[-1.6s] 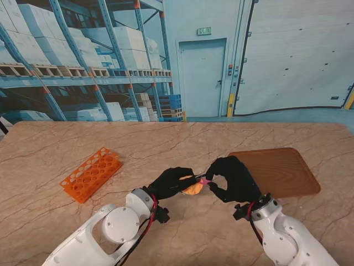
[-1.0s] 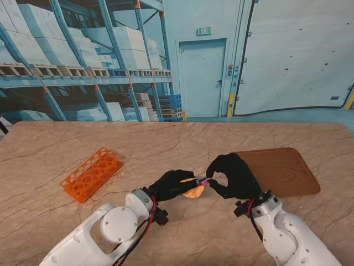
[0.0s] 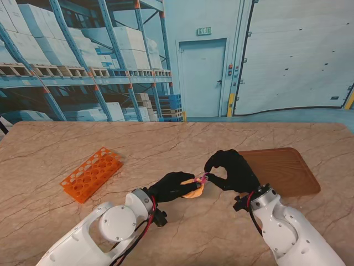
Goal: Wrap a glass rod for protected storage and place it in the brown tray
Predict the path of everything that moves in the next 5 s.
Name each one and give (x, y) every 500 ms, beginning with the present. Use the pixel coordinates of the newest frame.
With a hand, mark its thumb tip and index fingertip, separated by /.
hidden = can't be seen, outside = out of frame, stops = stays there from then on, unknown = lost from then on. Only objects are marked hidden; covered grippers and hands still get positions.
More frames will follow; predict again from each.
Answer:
rod wrapped in orange cloth: (189, 187) (189, 188) (190, 188) (190, 188) (188, 187) (187, 185) (185, 186) (184, 186) (181, 185) (183, 182) (183, 180)
pink elastic band: (202, 179) (201, 179) (200, 179) (199, 178) (196, 177) (197, 177) (195, 181) (194, 181) (191, 178) (192, 177) (191, 172)
left robot hand: (200, 185)/(194, 177) (200, 185)/(195, 178) (200, 186)/(195, 178) (200, 186)/(195, 178) (198, 188)/(193, 177) (201, 180)/(192, 174) (198, 181)/(192, 175) (196, 184)/(193, 176) (191, 182)/(190, 174) (190, 182)/(196, 172) (191, 179)/(196, 167)
right robot hand: (206, 175)/(206, 171) (205, 174)/(205, 170) (204, 173)/(204, 169) (201, 173)/(201, 169) (197, 175)/(195, 172) (200, 177)/(195, 172) (196, 185)/(193, 175) (195, 186)/(194, 174) (191, 190)/(192, 174) (200, 186)/(198, 173) (200, 183)/(200, 172)

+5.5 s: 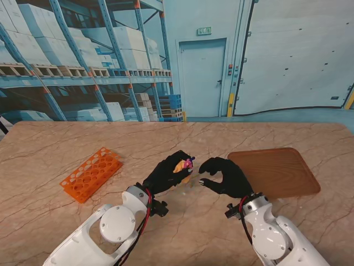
rod wrapped in orange cloth: (181, 172) (184, 167) (189, 163) (191, 163) (190, 163) (191, 163) (195, 162) (204, 156) (231, 142) (259, 151) (266, 165)
pink elastic band: (188, 164) (188, 157) (191, 151) (192, 149) (195, 147) (194, 146) (196, 144) (204, 139) (222, 131) (245, 144) (253, 162)
left robot hand: (191, 170)/(191, 158) (193, 163)/(192, 153) (198, 155)/(196, 147) (200, 153)/(196, 145) (202, 153)/(199, 142) (201, 152)/(197, 140) (198, 150)/(194, 138) (199, 151)/(195, 136) (186, 151)/(184, 134) (179, 155)/(175, 137) (171, 153)/(166, 136)
right robot hand: (199, 181)/(200, 172) (191, 180)/(194, 171) (184, 178)/(189, 166) (184, 170)/(189, 162) (182, 171)/(189, 163) (182, 168)/(188, 161) (185, 166)/(190, 158) (194, 160)/(199, 152) (221, 150)/(228, 138) (255, 157)/(257, 144) (266, 171)/(264, 159)

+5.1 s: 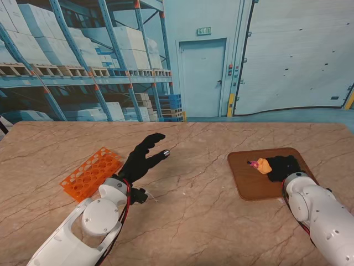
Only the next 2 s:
left robot hand: (169, 152)/(165, 136) (165, 150)/(160, 134) (160, 154)/(156, 135) (154, 160)/(152, 138) (151, 170)/(152, 143)
right robot hand: (268, 173)/(265, 161) (267, 175)/(265, 156) (257, 167)/(255, 143) (214, 159)/(213, 133) (196, 168)/(196, 140)

